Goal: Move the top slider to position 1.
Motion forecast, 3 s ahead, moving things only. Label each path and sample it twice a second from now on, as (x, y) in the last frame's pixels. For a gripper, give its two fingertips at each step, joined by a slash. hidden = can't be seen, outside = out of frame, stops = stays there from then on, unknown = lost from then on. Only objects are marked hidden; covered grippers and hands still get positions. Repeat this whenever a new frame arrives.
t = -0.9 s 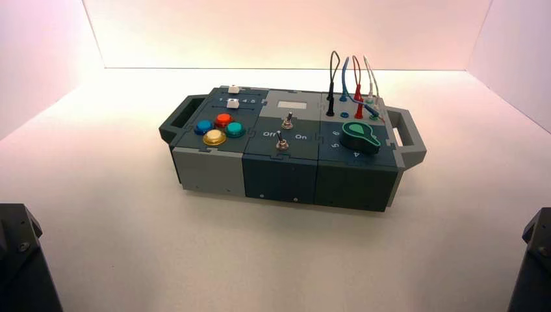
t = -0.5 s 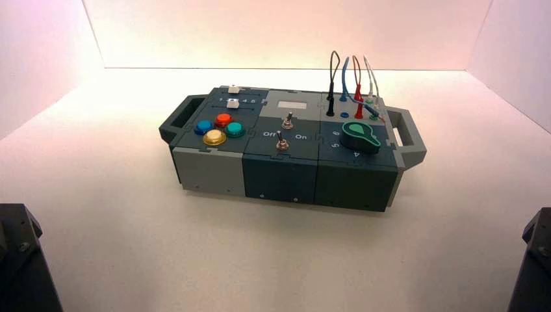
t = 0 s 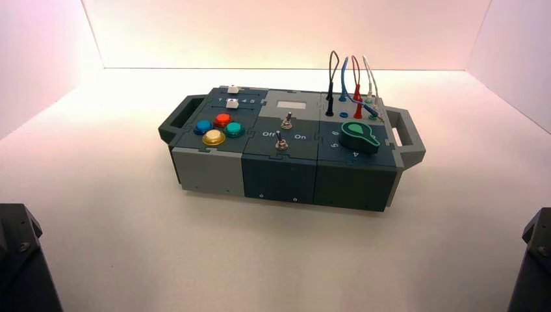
gripper: outside (283, 47)/(286, 47) (241, 80)/(244, 80) (238, 92)/(241, 92) (235, 92)/(238, 92) (231, 87)/(233, 87) (230, 81)/(233, 81)

